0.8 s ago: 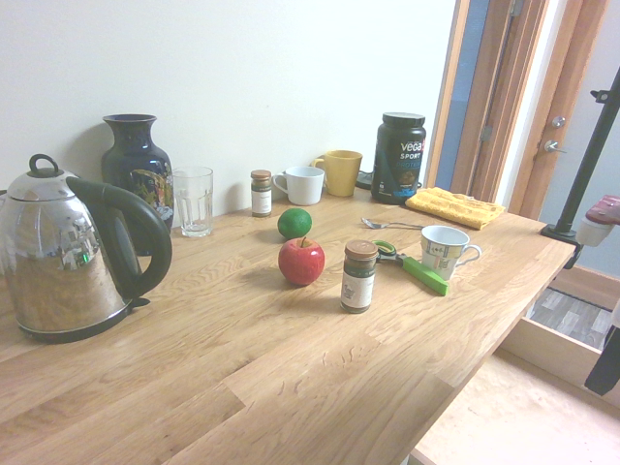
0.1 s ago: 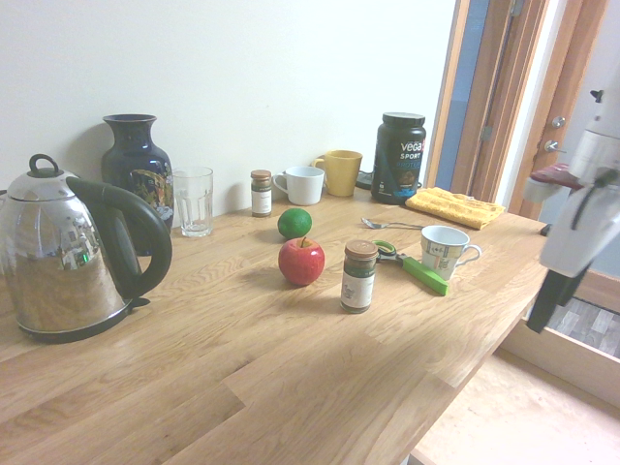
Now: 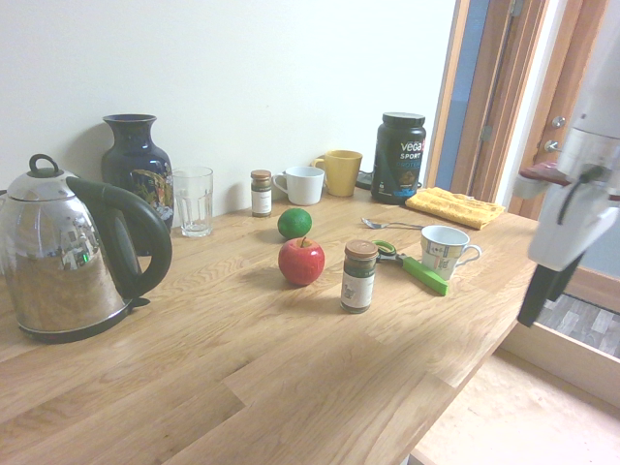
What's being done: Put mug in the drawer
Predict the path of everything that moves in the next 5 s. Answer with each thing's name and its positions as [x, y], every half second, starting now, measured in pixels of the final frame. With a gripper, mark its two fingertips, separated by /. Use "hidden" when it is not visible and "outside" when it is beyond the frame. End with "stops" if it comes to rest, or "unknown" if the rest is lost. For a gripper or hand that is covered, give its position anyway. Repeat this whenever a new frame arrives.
white patterned mug: [447, 252] [447, 252] [447, 252] [447, 252] [447, 252] [447, 252] [446, 253] [443, 254] [441, 254] [435, 252] [433, 239]
green scissors: [410, 267] [410, 267] [410, 267] [410, 267] [410, 267] [410, 267] [410, 267] [407, 268] [407, 269] [397, 268] [394, 266]
white robot gripper with black fingers: [524, 323]/[551, 298] [448, 242]/[479, 229] [416, 235]/[448, 224] [415, 257]/[447, 244] [409, 275]/[442, 260] [406, 279]/[438, 264] [409, 277]/[434, 267] [414, 276]/[428, 270] [416, 274]/[426, 270] [414, 263]/[423, 259] [414, 245]/[423, 241]

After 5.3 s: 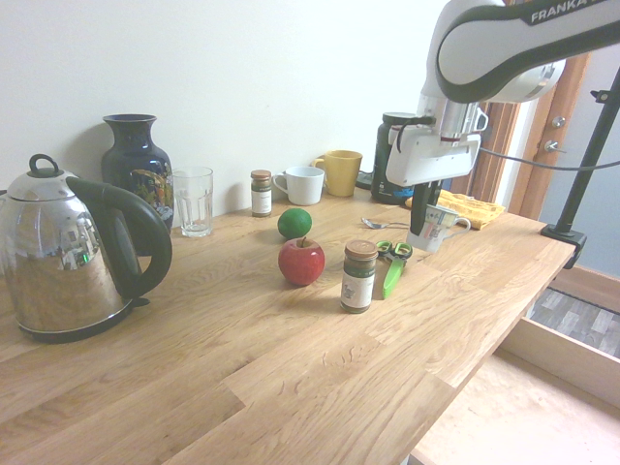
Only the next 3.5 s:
white patterned mug: [433, 229] [461, 213] [517, 242] [566, 305] [585, 358] [582, 408] [577, 440] [575, 450]
white robot gripper with black fingers: [415, 233]/[423, 230] [443, 220]/[452, 217] [499, 253]/[507, 248] [551, 319]/[557, 312] [572, 374]/[578, 366] [568, 426]/[574, 417] [558, 457]/[565, 450] [550, 463]/[561, 460]

